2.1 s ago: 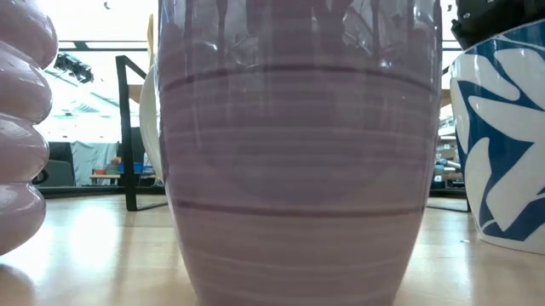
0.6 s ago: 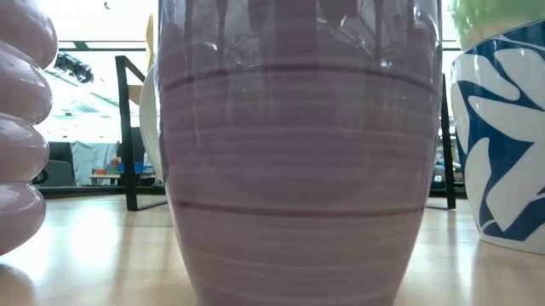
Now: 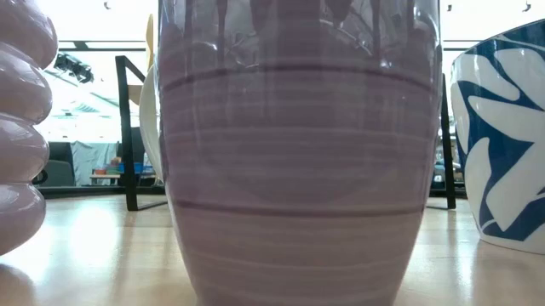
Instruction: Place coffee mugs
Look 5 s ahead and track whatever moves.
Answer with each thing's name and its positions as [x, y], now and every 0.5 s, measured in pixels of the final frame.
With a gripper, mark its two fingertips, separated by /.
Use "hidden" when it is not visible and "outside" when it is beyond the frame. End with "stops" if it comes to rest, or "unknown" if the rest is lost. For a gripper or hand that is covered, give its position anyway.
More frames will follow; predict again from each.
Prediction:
black robot gripper: outside outside outside outside outside outside outside [396, 76]/[417, 81] [398, 81]/[419, 85] [399, 86]/[420, 90] [400, 89]/[422, 94]

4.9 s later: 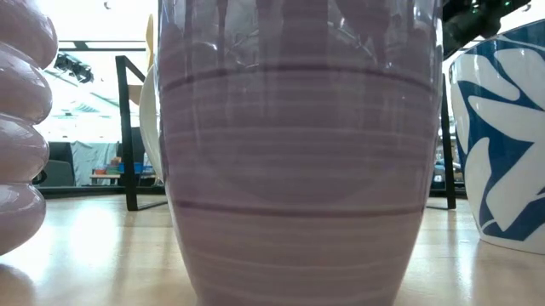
black robot gripper: [400, 89]/[422, 94] [399, 88]/[421, 93] [395, 84]/[416, 88] [392, 81]/[413, 85] [375, 64]/[396, 68] outside outside outside outside outside outside

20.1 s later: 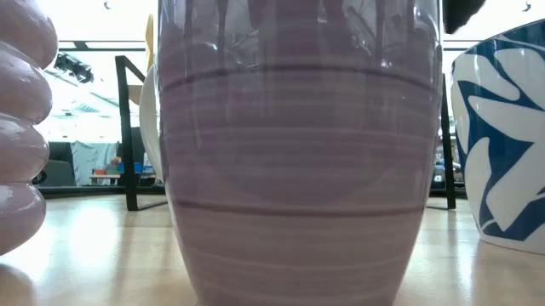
blue and white floral mug: [540, 138] [540, 138] [540, 138] [540, 138] [538, 138] [518, 145] [482, 149] [448, 147] hidden hidden hidden
black robot gripper: outside outside outside [464, 43]/[436, 39] [485, 92]/[463, 88] [477, 108]/[464, 104] [473, 112]/[462, 108] [480, 110]/[465, 108] outside outside outside

